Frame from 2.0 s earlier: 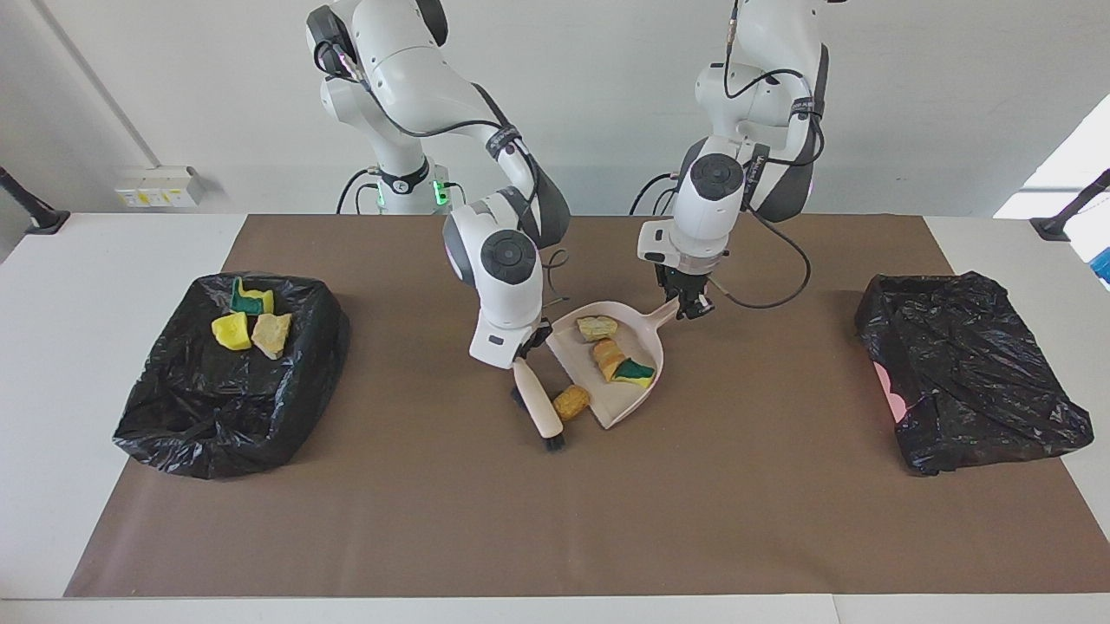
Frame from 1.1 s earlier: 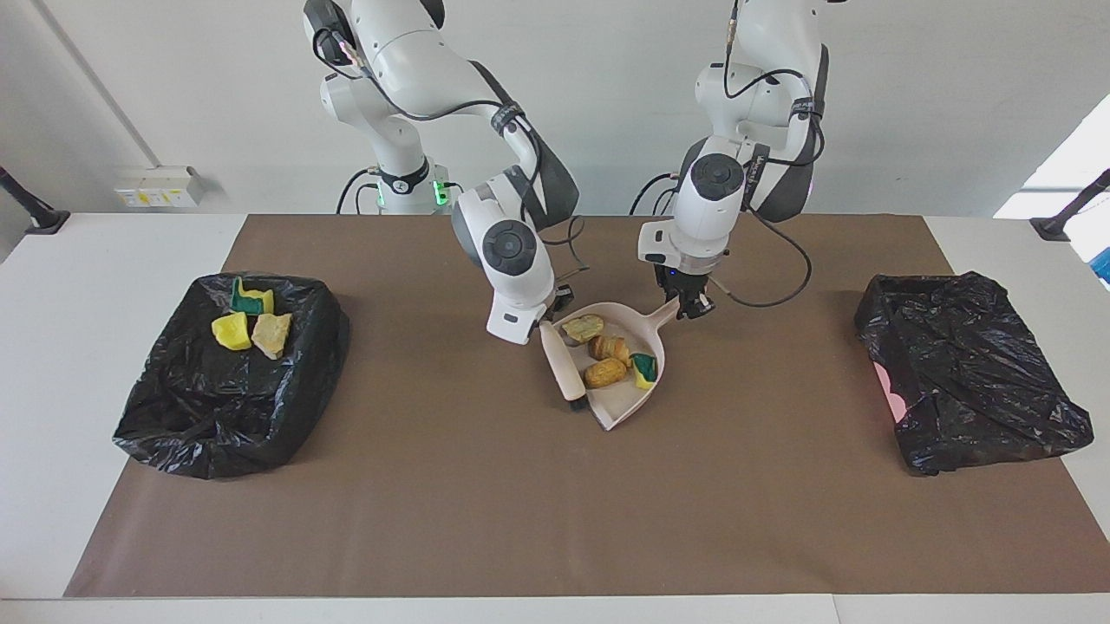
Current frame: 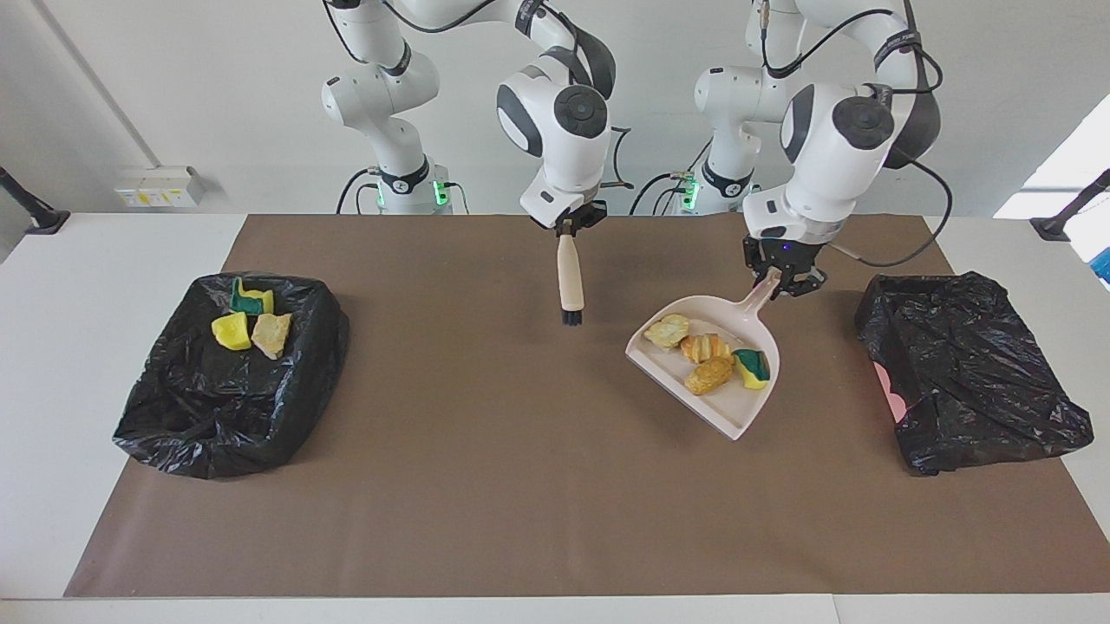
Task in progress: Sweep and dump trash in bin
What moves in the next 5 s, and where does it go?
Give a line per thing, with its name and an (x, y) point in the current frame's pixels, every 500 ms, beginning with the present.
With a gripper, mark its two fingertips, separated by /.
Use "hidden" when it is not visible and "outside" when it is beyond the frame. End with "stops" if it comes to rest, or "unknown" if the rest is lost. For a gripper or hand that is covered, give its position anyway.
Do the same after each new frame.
beige hand brush: (569, 269) (606, 262) stops
pale pink dustpan: (709, 357) (842, 336) (958, 292) (1020, 289) (1030, 307) (1033, 309) (1030, 300) (978, 304) (938, 348) (829, 388) (669, 427)
pale yellow bread piece: (666, 329) (783, 314) (891, 277) (948, 274) (940, 302) (929, 329) (933, 335) (933, 335) hidden (933, 335) (933, 335)
small striped croissant: (704, 347) (829, 327) (941, 285) (998, 284) (988, 310) (964, 336) (966, 348) (966, 348) hidden (966, 348) (966, 348)
orange-brown nugget: (709, 374) (843, 354) (957, 310) (1011, 308) (986, 343) (954, 376) (947, 378) (947, 378) hidden (947, 378) (947, 378)
green and yellow sponge: (751, 367) (887, 345) (1002, 303) (1063, 302) (1048, 333) (1007, 365) (997, 385) (997, 385) hidden (997, 385) (997, 385)
robot's left gripper: (760, 287)/(775, 297) (879, 258)/(898, 267) (999, 218)/(1018, 226) (1077, 214)/(1098, 224) outside outside outside (1074, 224)/(1095, 236) (949, 254)/(973, 260) (795, 299)/(815, 299) (662, 340)/(679, 342)
robot's right gripper: (559, 234)/(572, 234) (600, 237)/(611, 237) (600, 240)/(615, 239) (582, 224)/(625, 224) (533, 213)/(583, 209) (455, 226)/(511, 220) (368, 233)/(428, 233) (267, 246)/(330, 244) (227, 235)/(288, 241) (231, 231)/(292, 236) (233, 228)/(294, 233)

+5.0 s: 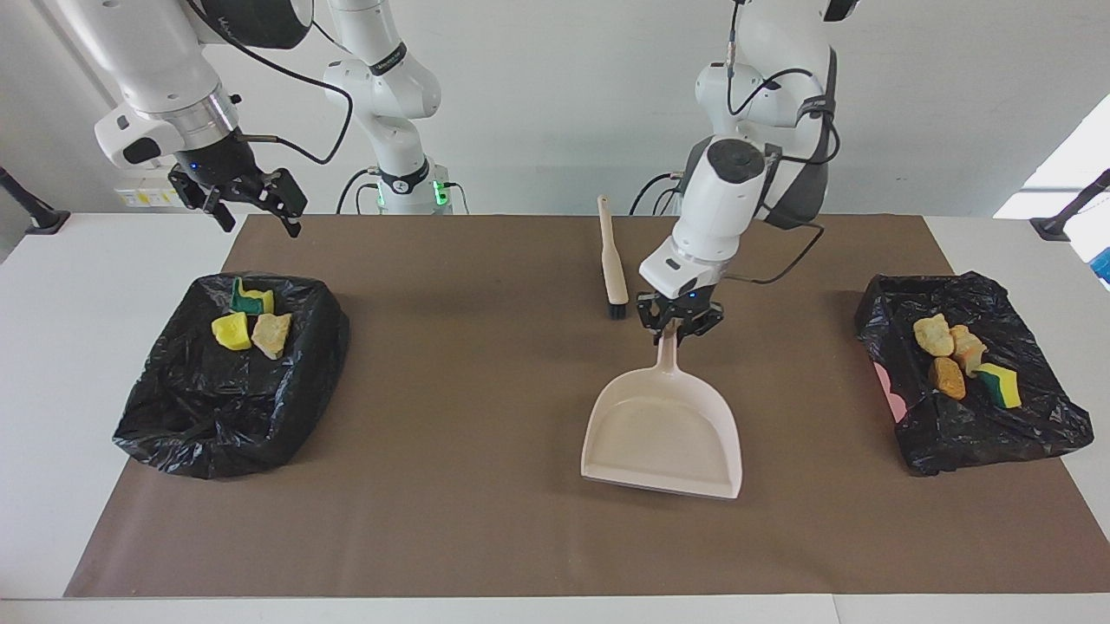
pale pink dustpan: (663, 428) (601, 427) stops
robot's left gripper: (658, 342)/(675, 344) (604, 347)/(620, 349) (601, 345)/(617, 347) (596, 348)/(633, 350) (667, 357)/(715, 354) (762, 316)/(812, 314) (837, 290)/(890, 289) (890, 254)/(953, 254) (890, 227)/(955, 229) (889, 209)/(952, 211) (879, 204)/(940, 205)

